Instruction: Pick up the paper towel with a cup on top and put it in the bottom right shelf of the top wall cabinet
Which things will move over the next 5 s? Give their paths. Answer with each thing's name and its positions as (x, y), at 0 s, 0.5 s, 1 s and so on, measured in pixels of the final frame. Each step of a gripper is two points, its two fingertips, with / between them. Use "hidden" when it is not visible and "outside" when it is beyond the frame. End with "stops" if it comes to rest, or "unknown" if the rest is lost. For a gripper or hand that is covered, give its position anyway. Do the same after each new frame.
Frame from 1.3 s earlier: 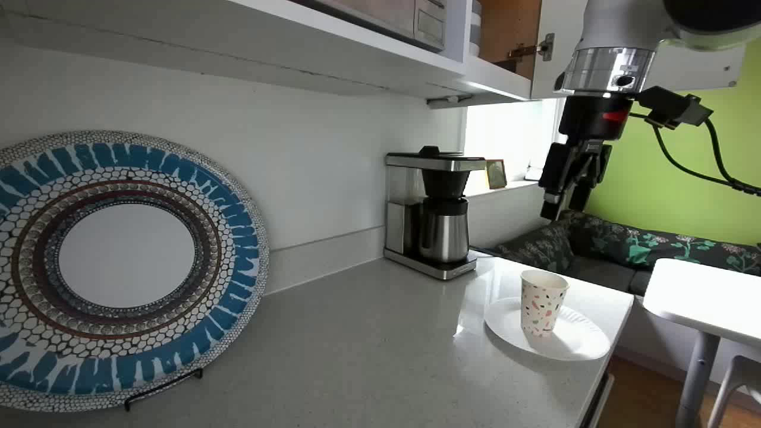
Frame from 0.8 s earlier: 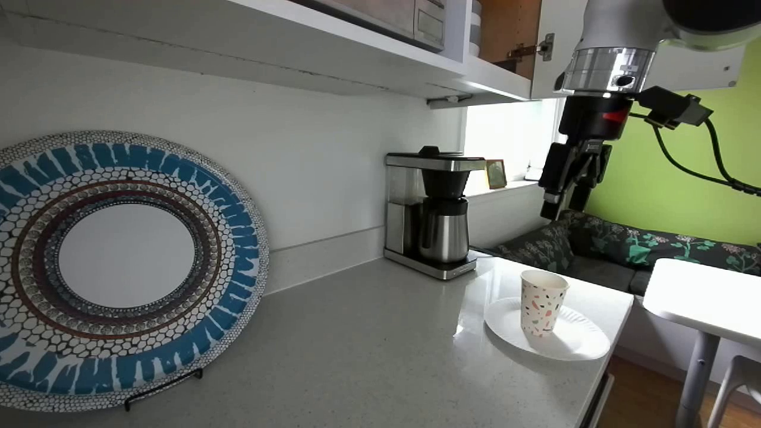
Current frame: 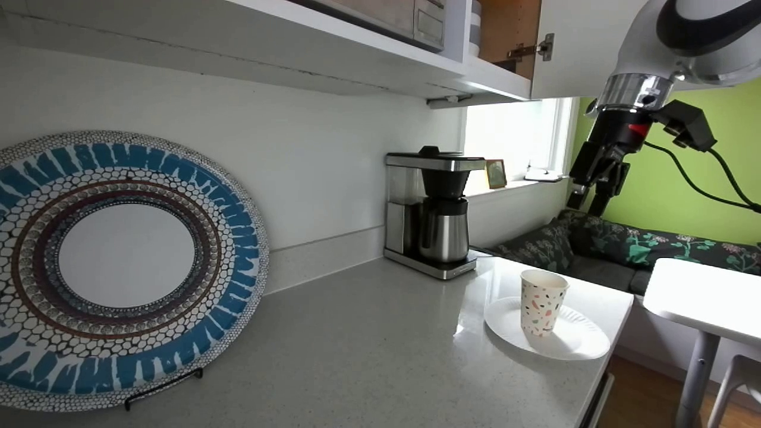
gripper: (592, 216)/(573, 210) (605, 242)/(595, 229) (610, 258)/(601, 240) (610, 257)/(601, 239) (620, 270)/(608, 251) (617, 289)/(608, 270) (601, 305)/(591, 286) (587, 313)/(578, 294) (580, 315)/(571, 294) (574, 315)/(565, 292) (572, 316)/(562, 293)

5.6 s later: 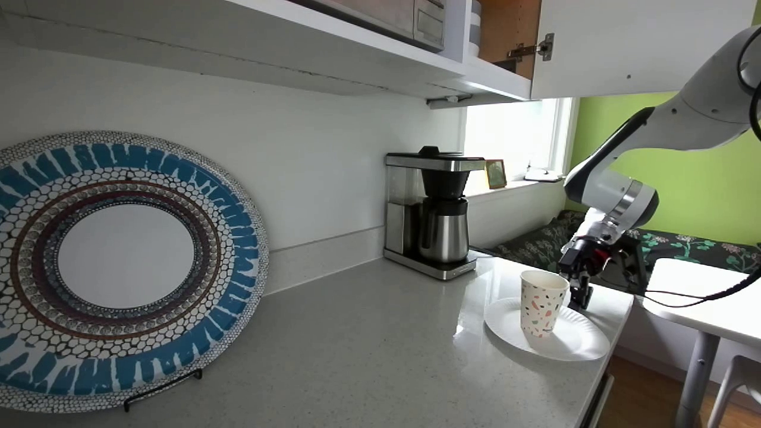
white paper plate: (547, 329) (547, 330) (545, 332) (542, 333) (543, 332) (547, 334) (546, 331) (544, 327) (544, 321) (548, 308) (556, 286)
speckled paper cup: (542, 303) (542, 303) (540, 304) (538, 305) (539, 306) (540, 307) (536, 303) (533, 300) (532, 294) (538, 281) (549, 262)
gripper: (569, 316)/(560, 294) (566, 318)/(559, 300) (565, 319)/(560, 307) (563, 319)/(562, 315) (564, 321)/(564, 320) (568, 317)/(567, 317) (567, 314)/(567, 314) (566, 311)/(566, 311) (567, 304)/(567, 303) (568, 295)/(568, 295) (579, 279)/(579, 279)

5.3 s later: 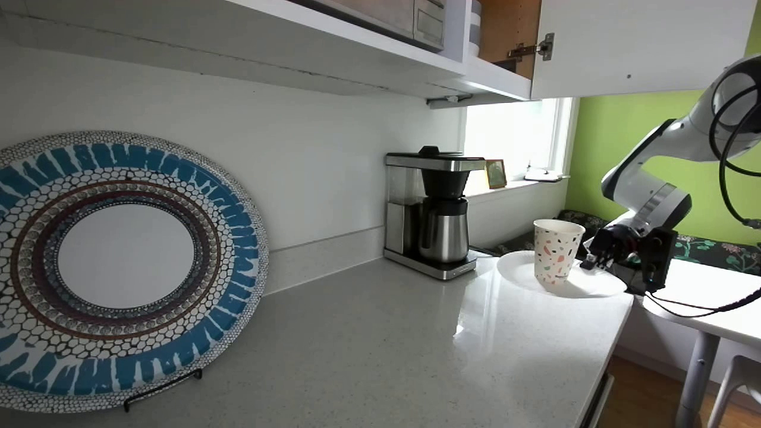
white paper plate: (561, 275) (565, 254) (561, 233) (556, 222) (557, 213) (557, 205) (559, 196) (566, 185) (569, 175) (573, 163) (578, 152)
speckled paper cup: (555, 252) (560, 231) (557, 210) (553, 197) (552, 188) (552, 179) (552, 170) (555, 159) (559, 148) (565, 135) (572, 124)
gripper: (585, 271)/(585, 270) (591, 252)/(591, 252) (592, 235)/(592, 235) (591, 227)/(591, 227) (593, 220)/(593, 220) (595, 211)/(595, 210) (599, 199)/(599, 199) (603, 188)/(603, 188) (606, 178)/(606, 178) (612, 166)/(612, 166) (618, 156)/(618, 156)

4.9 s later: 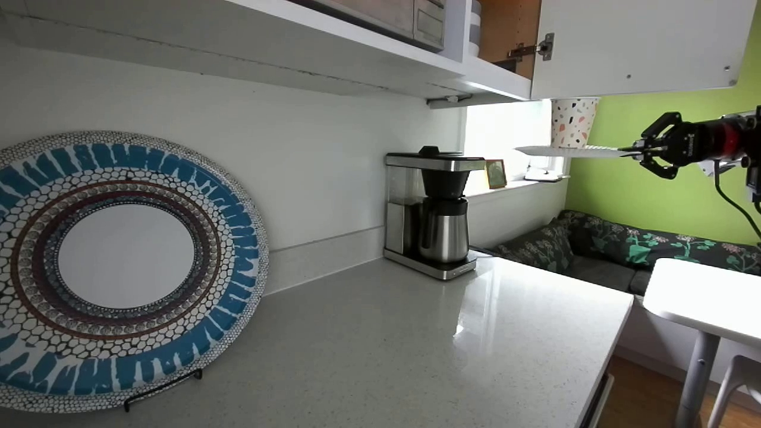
white paper plate: (578, 152) (578, 152) (581, 145) (587, 125) (595, 109) (603, 93) (603, 80) (599, 67) (591, 53) (580, 43) (562, 40)
speckled paper cup: (572, 124) (572, 123) (575, 117) (583, 97) (592, 81) (604, 63) (606, 48) (602, 35) (594, 22) (583, 12) (564, 11)
gripper: (618, 156)/(618, 156) (618, 157)/(618, 157) (621, 150)/(621, 149) (631, 130)/(631, 130) (639, 117)/(639, 117) (651, 100)/(651, 100) (653, 88)/(653, 88) (647, 75)/(647, 74) (640, 60)/(640, 59) (626, 49)/(626, 49) (606, 46)/(606, 45)

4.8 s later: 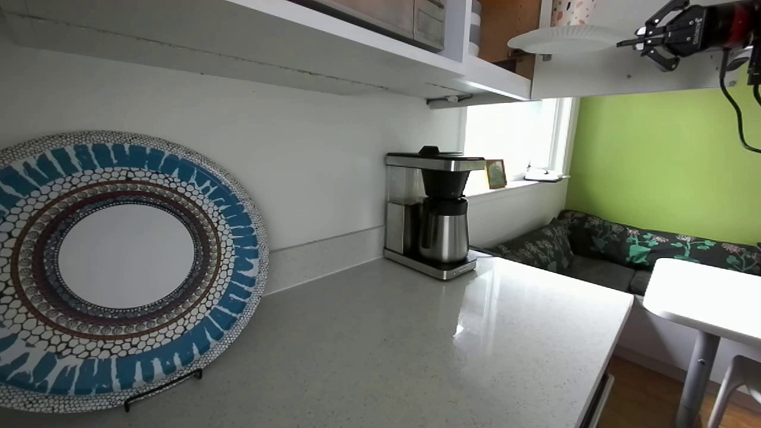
white paper plate: (570, 40) (550, 40) (531, 43) (519, 44) (508, 46) (501, 49) (493, 53) (488, 54) stops
speckled paper cup: (572, 11) (552, 11) (531, 14) (516, 16) (502, 18) (494, 23) (486, 28) (479, 30) (477, 29) stops
gripper: (615, 47)/(615, 46) (593, 45)/(593, 44) (572, 46)/(572, 46) (557, 47)/(557, 47) (542, 49)/(542, 49) (527, 56)/(527, 56) (519, 60)/(519, 60) (514, 60)/(514, 60) (510, 62)/(510, 61) (509, 68)/(508, 60) (512, 78)/(510, 46)

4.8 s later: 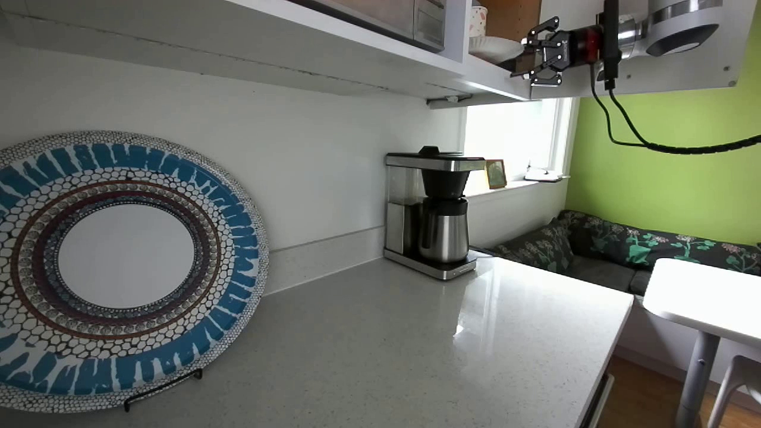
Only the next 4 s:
gripper: (510, 75)/(508, 53) (516, 78)/(513, 37) (516, 77)/(513, 37) (521, 75)/(518, 33) (540, 73)/(535, 30) (569, 71)/(561, 28) (614, 65)/(599, 24) (654, 51)/(637, 17) (681, 27)/outside

